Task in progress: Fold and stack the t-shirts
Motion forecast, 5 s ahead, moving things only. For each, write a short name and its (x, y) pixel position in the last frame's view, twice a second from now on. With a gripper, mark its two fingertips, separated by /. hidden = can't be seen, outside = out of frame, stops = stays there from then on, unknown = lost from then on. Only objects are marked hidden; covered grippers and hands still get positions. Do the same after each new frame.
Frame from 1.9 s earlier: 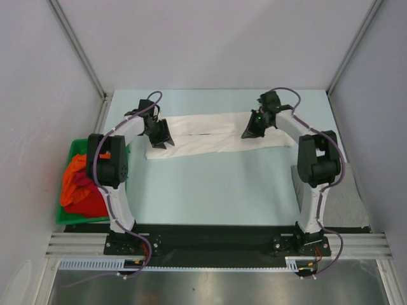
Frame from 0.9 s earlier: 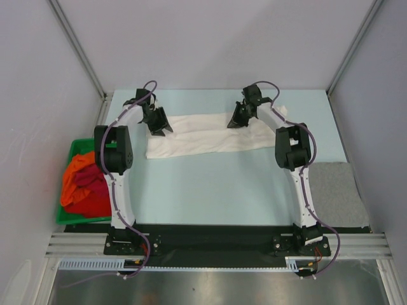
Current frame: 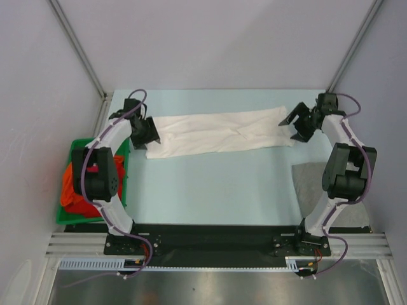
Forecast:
white t-shirt: (220, 132) (220, 132) (220, 132) (220, 132) (221, 133) (223, 133) (224, 138) (225, 145) (229, 152) (234, 157) (234, 165)
robot's left gripper: (147, 148)/(159, 143) (147, 162)/(158, 155) (148, 158)/(154, 155) (151, 155)/(151, 155) (150, 154)/(150, 154) (152, 156)/(152, 156) (167, 183)/(167, 183) (193, 206)/(193, 206) (234, 217)/(234, 217) (257, 219)/(257, 219) (248, 221)/(256, 223)
robot's right gripper: (279, 125)/(290, 137) (280, 143)/(291, 156) (279, 144)/(290, 157) (281, 140)/(290, 150) (288, 145)/(288, 145) (292, 141)/(292, 141) (290, 127)/(290, 127) (277, 113)/(277, 113) (260, 103)/(260, 103) (251, 99)/(251, 100) (258, 98)/(266, 104)

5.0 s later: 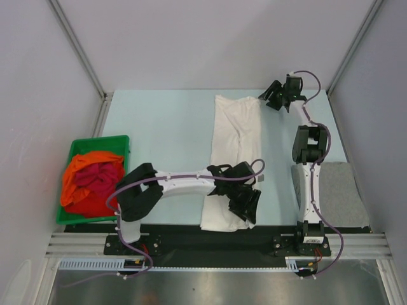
robot's left gripper: (247, 220)/(255, 222) (254, 202)/(265, 207) (213, 179)/(227, 179) (227, 206)/(238, 208) (233, 210)/(237, 211) (235, 214)/(235, 214) (234, 212)/(236, 212) (230, 217)/(234, 218) (235, 218)/(235, 218) (230, 225)/(233, 226) (226, 197)/(237, 200)
robot's right gripper: (260, 98)/(267, 104) (270, 106)/(281, 115) (259, 140)/(272, 149) (257, 175)/(271, 183) (257, 175)/(271, 184) (257, 175)/(271, 184) (258, 184)/(271, 192) (258, 183)/(271, 192) (258, 183)/(271, 192) (257, 186)/(271, 194) (255, 162)/(269, 170)

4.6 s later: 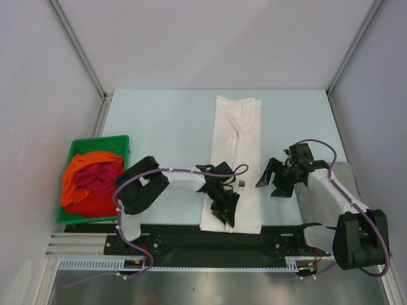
white t-shirt: (235, 166) (235, 166) (235, 166) (235, 166) (235, 166) (231, 160) (228, 157) stops
robot's left gripper: (229, 226)/(234, 227) (224, 184)/(235, 187) (206, 133)/(218, 130) (212, 120)/(221, 114) (218, 111)/(220, 109) (209, 101)/(209, 101) (193, 109)/(199, 102) (189, 142)/(197, 138) (187, 173)/(196, 169) (188, 184)/(198, 179) (195, 199)/(205, 195)
robot's right gripper: (257, 186)/(271, 194) (255, 154)/(268, 162) (253, 122)/(264, 129) (254, 109)/(264, 117) (253, 109)/(256, 112) (247, 105)/(247, 105) (251, 101)/(258, 108) (244, 102)/(246, 103) (227, 120)/(227, 120) (230, 124)/(232, 126) (246, 155)/(259, 162)

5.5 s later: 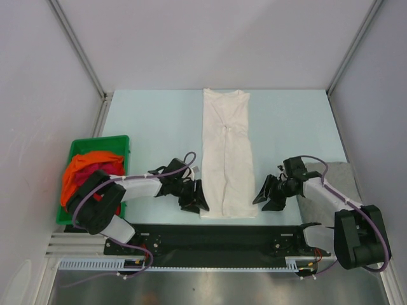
white t-shirt: (227, 156) (227, 156) (227, 161) (226, 155) (226, 140) (226, 135) stops
robot's left gripper: (200, 212)/(208, 210) (202, 218)/(206, 216) (203, 224)/(203, 224) (208, 203)/(208, 203) (209, 151)/(209, 151) (204, 136)/(204, 136) (203, 134)/(207, 132) (197, 133)/(203, 131) (198, 159)/(208, 156) (198, 168)/(205, 166) (202, 170)/(202, 170)
robot's right gripper: (253, 202)/(262, 208) (252, 208)/(257, 212) (257, 218)/(257, 218) (253, 199)/(253, 199) (251, 147)/(251, 147) (252, 131)/(252, 131) (252, 132)/(254, 134) (251, 127)/(258, 132) (247, 152)/(257, 157) (251, 167)/(258, 170) (251, 169)/(253, 170)

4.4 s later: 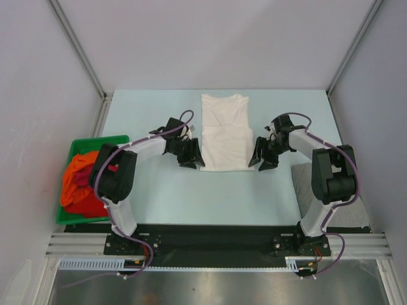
white t-shirt: (226, 134) (226, 135) (225, 137) (225, 142) (225, 142) (225, 142) (225, 142) (225, 142) (225, 142) (224, 143) (224, 145)
robot's left gripper: (197, 167)/(205, 165) (201, 170)/(204, 169) (200, 177)/(200, 177) (191, 167)/(200, 165) (195, 143)/(204, 140) (199, 138)/(199, 138) (184, 148)/(193, 144) (191, 188)/(199, 176) (202, 184)/(205, 175) (203, 184)/(205, 178) (204, 179)/(204, 179)
robot's right gripper: (250, 165)/(259, 169) (249, 168)/(255, 170) (254, 175)/(254, 175) (252, 150)/(261, 154) (249, 138)/(256, 141) (251, 137)/(251, 137) (252, 131)/(266, 139) (251, 176)/(258, 185) (253, 171)/(258, 182) (251, 171)/(255, 180) (251, 176)/(251, 177)

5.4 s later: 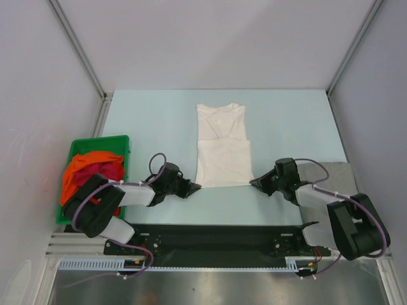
white t-shirt: (223, 147) (223, 165) (223, 156) (221, 147) (221, 142) (221, 139) (221, 136) stops
robot's left gripper: (199, 186)/(199, 186) (200, 208)/(200, 208) (198, 172)/(198, 172) (193, 139)/(193, 139) (196, 122)/(196, 122) (195, 121)/(195, 121) (190, 111)/(195, 108) (209, 121)/(212, 119) (205, 113)/(207, 111) (200, 115)/(203, 113) (207, 147)/(209, 145)
robot's right gripper: (252, 182)/(252, 182) (253, 203)/(253, 203) (257, 173)/(257, 173) (247, 138)/(247, 138) (246, 118)/(246, 118) (244, 119)/(244, 119) (248, 107)/(254, 114) (231, 115)/(234, 118) (231, 112)/(232, 113) (249, 103)/(251, 107) (228, 142)/(231, 147)

